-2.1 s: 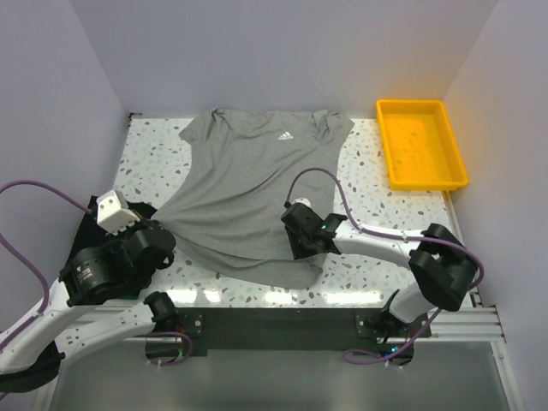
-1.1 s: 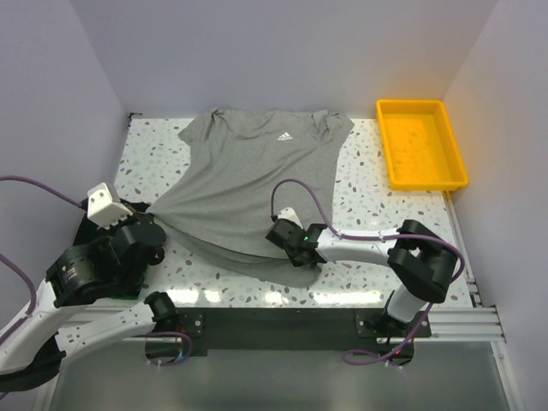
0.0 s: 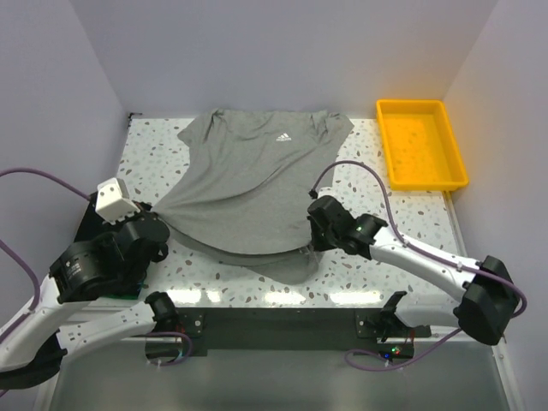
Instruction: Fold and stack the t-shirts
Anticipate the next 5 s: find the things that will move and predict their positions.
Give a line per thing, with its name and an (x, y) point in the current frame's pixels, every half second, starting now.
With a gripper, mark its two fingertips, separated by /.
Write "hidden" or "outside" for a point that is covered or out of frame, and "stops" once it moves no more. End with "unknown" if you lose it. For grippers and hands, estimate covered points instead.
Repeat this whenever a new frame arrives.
gray t-shirt: (255, 190) (256, 187) (253, 186) (269, 180) (279, 164) (259, 157) (220, 176) (210, 186) (227, 180) stops
robot's left gripper: (154, 213)/(154, 213) (149, 201)/(149, 201) (127, 184)/(127, 184) (193, 188)/(193, 188) (201, 146)/(201, 146) (159, 105)/(160, 105) (110, 76)/(111, 76) (177, 103)/(177, 103) (185, 92)/(186, 92) stops
robot's right gripper: (314, 241)/(314, 241) (341, 214)/(341, 214) (356, 207)/(356, 207) (371, 185)/(372, 185) (393, 121)/(393, 121) (409, 95)/(409, 95) (428, 77)/(428, 77) (270, 227)/(274, 225) (227, 248)/(234, 245) (200, 250)/(207, 247) (198, 247)/(206, 244)

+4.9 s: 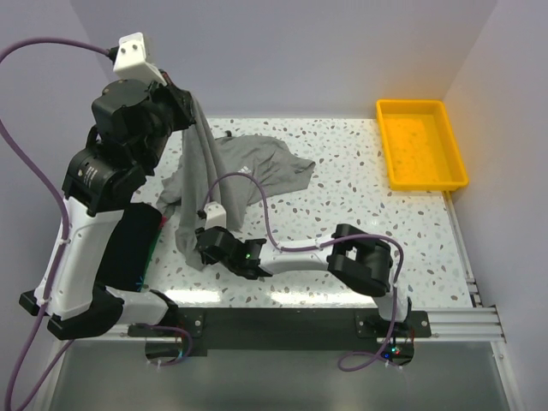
gray t-shirt: (227, 180) (227, 180) (227, 180) (227, 180) (229, 183) (235, 154) (256, 155) (270, 144) (278, 117) (280, 96) (283, 161)
robot's left gripper: (189, 93)/(189, 93) (188, 93)/(189, 93) (188, 93)/(188, 93) (177, 101)/(177, 101) (129, 113)/(129, 113) (94, 86)/(94, 86) (64, 67)/(64, 67) (174, 46)/(174, 46) (171, 4)/(171, 4) (108, 5)/(108, 5) (176, 209)/(177, 208)
robot's right gripper: (199, 248)/(206, 245) (198, 243)/(206, 240) (202, 241)/(206, 239) (219, 233)/(219, 233) (294, 204)/(294, 204) (410, 114)/(410, 114) (499, 62)/(499, 62) (359, 39)/(359, 39) (387, 5)/(387, 5) (428, 19)/(428, 19) (371, 217)/(371, 217)

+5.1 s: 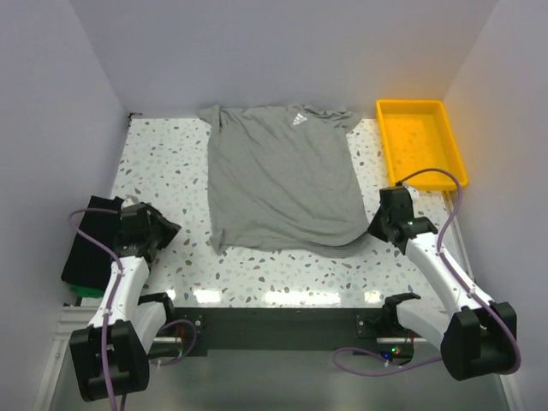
gray t-shirt: (284, 180) (284, 184) (284, 184) (284, 184) (285, 184) (285, 184) (283, 187) (279, 192) stops
robot's left gripper: (176, 230)/(179, 226) (193, 239)/(201, 233) (220, 240)/(235, 239) (217, 243)/(228, 243) (216, 242)/(216, 242) (191, 218)/(191, 218) (180, 230)/(180, 230) (170, 252)/(184, 242) (191, 251)/(201, 246) (194, 257)/(204, 250) (196, 260)/(205, 252)
robot's right gripper: (373, 229)/(373, 229) (373, 223)/(373, 223) (370, 224)/(370, 224) (370, 222)/(370, 222) (377, 217)/(377, 217) (389, 208)/(389, 208) (393, 216)/(394, 217) (372, 237)/(392, 246) (351, 242)/(362, 246) (349, 248)/(360, 253) (355, 257)/(356, 257)

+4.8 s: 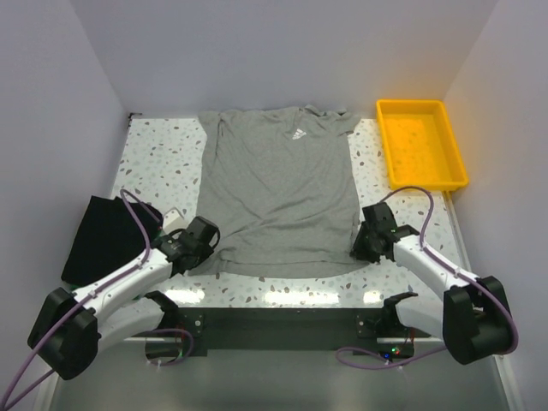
robot's left gripper: (196, 256)/(205, 249) (196, 262)/(206, 253) (197, 257)/(208, 249) (195, 259)/(206, 251) (193, 261)/(204, 252) (194, 268)/(204, 259) (197, 263)/(197, 263) (193, 265)/(193, 265) (192, 266)/(192, 266) (190, 262)/(190, 262) (184, 266)/(189, 261)
robot's right gripper: (351, 254)/(357, 256) (357, 255)/(361, 257) (349, 256)/(357, 259) (361, 257)/(361, 257) (369, 258)/(369, 258) (370, 256)/(378, 261) (360, 250)/(372, 254) (358, 260)/(373, 268) (366, 261)/(366, 261) (382, 248)/(382, 248) (391, 247)/(398, 252)

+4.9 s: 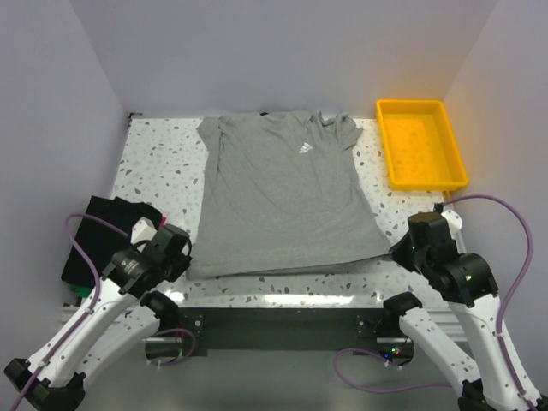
gray t-shirt: (283, 195) (282, 204) stops
robot's left gripper: (187, 263)/(187, 263) (182, 240)/(204, 225) (196, 173)/(215, 164) (206, 136)/(218, 133) (206, 135)/(217, 133) (206, 131)/(216, 129) (210, 131)/(220, 129) (214, 128)/(220, 126) (211, 128)/(220, 127) (214, 134)/(217, 133) (212, 122)/(213, 122)
robot's right gripper: (392, 248)/(394, 250) (364, 237)/(377, 243) (343, 229)/(355, 233) (301, 224)/(312, 225) (255, 236)/(266, 233) (247, 238)/(258, 235) (247, 241)/(258, 238) (245, 242)/(255, 239) (236, 243)/(246, 240) (236, 243)/(246, 239) (222, 251)/(232, 246)

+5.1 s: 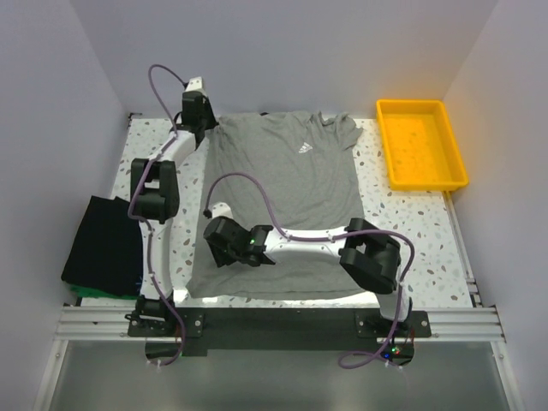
gray t-shirt: (282, 206) (282, 206) (282, 206) (283, 206) (288, 206) (296, 206) (300, 206) stops
robot's left gripper: (212, 117)/(213, 117) (213, 121)/(213, 121) (213, 121)/(213, 121) (212, 120)/(213, 120) (218, 103)/(219, 103) (251, 101)/(252, 101) (270, 105)/(270, 105) (282, 105)/(283, 105) (290, 109)/(291, 109) (295, 110)/(296, 110) (300, 120)/(301, 119)
robot's right gripper: (216, 257)/(226, 252) (191, 285)/(201, 277) (193, 287)/(198, 283) (205, 282)/(205, 282) (227, 270)/(227, 270) (257, 268)/(257, 268) (276, 271)/(276, 271) (287, 276)/(287, 276) (293, 279)/(293, 279) (299, 282)/(299, 282) (300, 283)/(301, 283)

